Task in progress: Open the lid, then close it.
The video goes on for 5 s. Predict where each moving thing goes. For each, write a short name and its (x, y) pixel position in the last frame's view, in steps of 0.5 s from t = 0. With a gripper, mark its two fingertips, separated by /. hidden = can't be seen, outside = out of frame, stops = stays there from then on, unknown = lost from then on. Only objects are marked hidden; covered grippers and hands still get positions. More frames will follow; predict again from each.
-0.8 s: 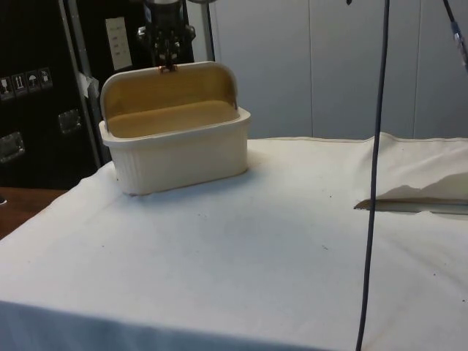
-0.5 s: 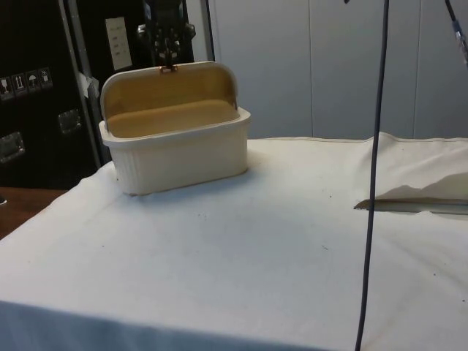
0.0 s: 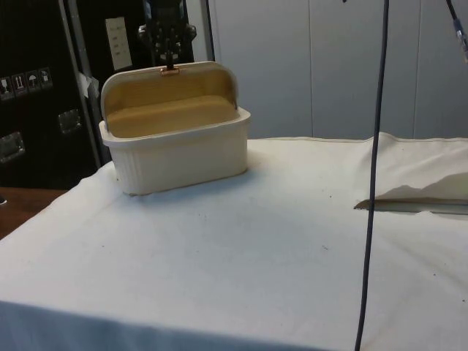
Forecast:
clear bread box lid with copper handle: (169, 86) (170, 86) (170, 86) (171, 86) (171, 86) (171, 86) (171, 86) (171, 86) (171, 87) (172, 93) (173, 101)
black robot gripper: (168, 69)/(172, 69) (170, 72)/(173, 72) (173, 78)/(176, 78) (173, 84)/(177, 84) (170, 83)/(173, 83) (165, 80)/(169, 80) (162, 78)/(167, 78) (165, 80)/(169, 80) (171, 85)/(175, 84) (176, 98)/(180, 97) (178, 95)/(182, 95)

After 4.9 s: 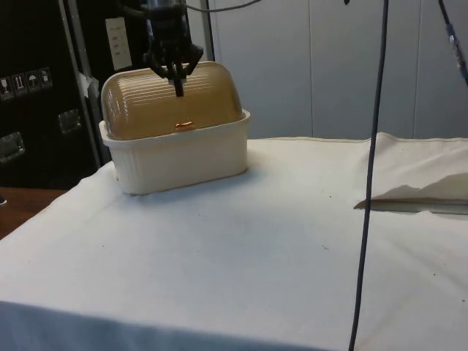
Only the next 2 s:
black robot gripper: (178, 96)/(182, 96) (177, 94)/(181, 94) (178, 94)/(182, 93) (182, 98)/(187, 97) (186, 100)/(191, 99)

